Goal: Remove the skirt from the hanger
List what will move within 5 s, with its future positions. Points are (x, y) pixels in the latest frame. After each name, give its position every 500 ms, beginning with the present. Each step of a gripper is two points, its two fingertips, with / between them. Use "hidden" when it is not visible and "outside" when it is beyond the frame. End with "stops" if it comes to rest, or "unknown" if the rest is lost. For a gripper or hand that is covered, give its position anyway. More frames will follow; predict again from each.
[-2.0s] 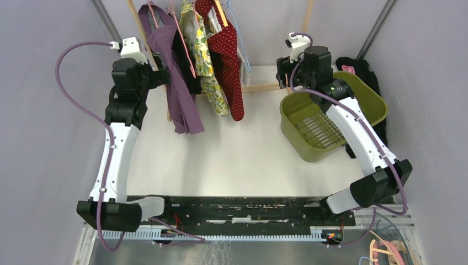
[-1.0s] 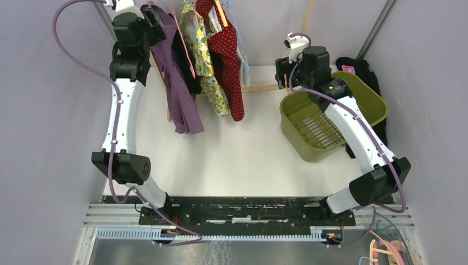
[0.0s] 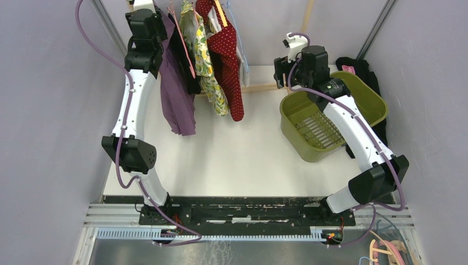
purple pleated skirt: (173, 74) (168, 75) (163, 74) (163, 75) (162, 76) (162, 82) (164, 70) (165, 63) (166, 60) (167, 59) (166, 53)
pink wire hanger: (155, 18) (152, 16) (149, 15) (148, 15) (146, 16) (145, 19) (152, 11) stops
red polka-dot garment: (226, 56) (225, 56) (223, 56) (223, 57) (223, 57) (222, 59) (220, 56) (218, 57) stops
robot's left gripper: (141, 29)/(156, 26) (147, 26)/(148, 26) (149, 24)/(149, 24) (150, 21)/(150, 21) (147, 24)/(147, 24) (144, 29)/(145, 28) (151, 19)/(151, 19) (151, 20)/(152, 20) (150, 11)/(150, 11) (148, 19)/(149, 19) (146, 9)/(147, 8)
robot's right gripper: (275, 76)/(291, 70) (275, 78)/(290, 72) (274, 82)/(290, 76) (274, 84)/(290, 78) (273, 85)/(289, 79) (274, 88)/(289, 82) (277, 97)/(293, 91) (278, 98)/(294, 91) (278, 98)/(293, 92) (277, 100)/(292, 94) (276, 103)/(291, 97)

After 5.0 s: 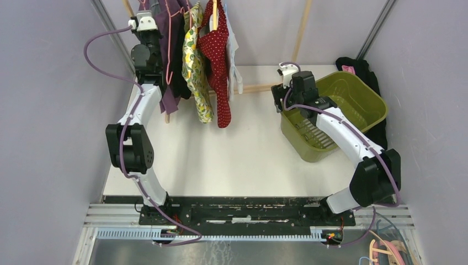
purple pleated skirt: (166, 53) (166, 61) (163, 84) (162, 121) (164, 135) (199, 135) (211, 129) (206, 124) (204, 124) (204, 128) (203, 131)
pink wire hanger: (151, 9) (149, 17) (146, 36) (146, 70) (169, 88) (191, 85) (204, 77) (218, 75) (226, 78) stops
red polka-dot garment: (216, 57) (216, 55) (217, 57) (217, 55) (220, 57) (231, 49) (230, 44) (228, 45) stops
yellow floral garment: (195, 63) (196, 61) (197, 62) (197, 60) (203, 62) (206, 54) (202, 49) stops
robot's left gripper: (146, 8)/(147, 8) (148, 23)/(149, 23) (140, 48)/(140, 48) (137, 85)/(137, 85) (160, 105)/(160, 105) (187, 90)/(187, 90) (196, 84)/(196, 84) (210, 83)/(210, 83) (224, 88)/(224, 88) (219, 88)/(219, 88) (219, 88)/(219, 88)
robot's right gripper: (275, 103)/(291, 97) (275, 103)/(290, 97) (274, 102)/(289, 96) (273, 97)/(288, 91) (274, 95)/(289, 89) (274, 91)/(289, 84) (277, 78)/(293, 70) (257, 74)/(271, 67) (246, 80)/(260, 72) (245, 88)/(258, 79) (248, 91)/(260, 78)

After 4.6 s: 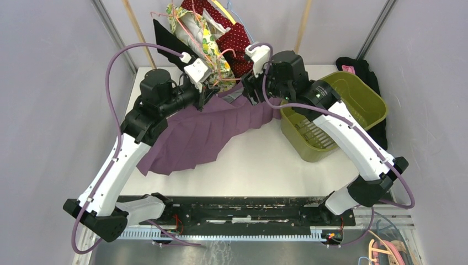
robot's right gripper: (243, 92)/(255, 82) (251, 86)/(264, 74) (255, 79)/(263, 73) (264, 70)/(264, 70) (259, 86)/(272, 74) (257, 90)/(271, 72) (253, 91)/(267, 70) (251, 95)/(264, 74) (257, 84)/(257, 84) (255, 87)/(260, 78) (258, 80)/(275, 62)

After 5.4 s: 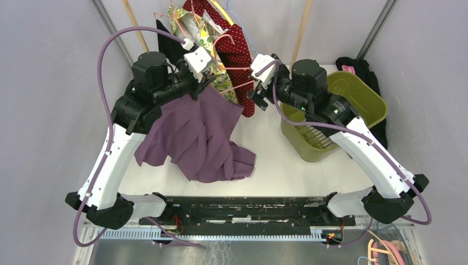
purple pleated skirt: (197, 137) (197, 137) (197, 135) (194, 137) (195, 138) (203, 138) (207, 133) (206, 123) (203, 116) (203, 121) (201, 122)
pink wire hanger: (224, 72) (224, 70) (228, 67) (225, 66) (225, 64) (231, 62) (238, 53) (243, 36) (235, 24) (228, 26) (226, 26)
robot's left gripper: (216, 76)/(216, 76) (216, 75)/(217, 75) (218, 74)/(218, 74) (214, 73)/(214, 73) (214, 74)/(214, 74) (214, 72)/(214, 73) (228, 53)/(228, 53) (229, 31)/(229, 31) (219, 24)/(219, 24) (211, 25)/(211, 25) (205, 16)/(205, 16)
robot's right gripper: (248, 92)/(260, 70) (233, 109)/(240, 90) (218, 109)/(225, 94) (206, 103)/(212, 91) (203, 113)/(203, 113) (218, 116)/(218, 116) (208, 108)/(208, 108) (207, 94)/(207, 94) (204, 92)/(204, 92) (202, 94)/(202, 94) (200, 100)/(200, 100)

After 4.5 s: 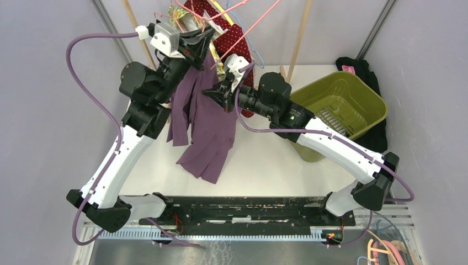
purple pleated skirt: (203, 122) (201, 122) (203, 121) (213, 123) (214, 148) (270, 93) (305, 84) (317, 96) (330, 100) (331, 104) (327, 109)
pink wire hanger: (227, 26) (226, 26) (225, 24) (218, 18) (187, 20) (166, 36) (169, 42) (170, 45) (174, 45) (174, 47) (171, 50)
robot's left gripper: (211, 25)/(211, 25) (205, 16)/(205, 16) (205, 14)/(205, 14) outside outside (151, 18)/(151, 18) (155, 29)/(155, 29) (155, 36)/(155, 36) (162, 38)/(162, 38) (164, 40)/(164, 40) (156, 44)/(156, 44)
robot's right gripper: (202, 94)/(202, 94) (200, 100)/(200, 100) (203, 99)/(203, 99) (203, 123)/(203, 123) (223, 128)/(223, 128) (291, 23)/(291, 23) outside (357, 27)/(357, 27) (391, 42)/(391, 42) (379, 62)/(379, 62) (330, 83)/(330, 83)

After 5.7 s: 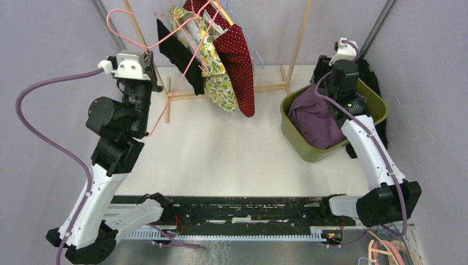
pink wire hanger: (167, 53) (155, 56) (143, 59) (146, 41) (150, 32) (155, 25) stops
robot's left gripper: (151, 50)/(151, 50) (117, 66)/(117, 66) (132, 58)/(132, 58) (137, 45)/(137, 45) (141, 32)/(141, 32) (147, 22)/(147, 22) (143, 19)/(143, 19) (144, 22)/(144, 22) (148, 24)/(148, 24) (146, 22)/(146, 22) (150, 19)/(150, 19)
robot's right gripper: (316, 70)/(330, 72) (320, 44)/(335, 46) (319, 32)/(334, 34) (320, 27)/(334, 30) (327, 25)/(339, 29) (326, 24)/(337, 28) (327, 24)/(337, 28) stops

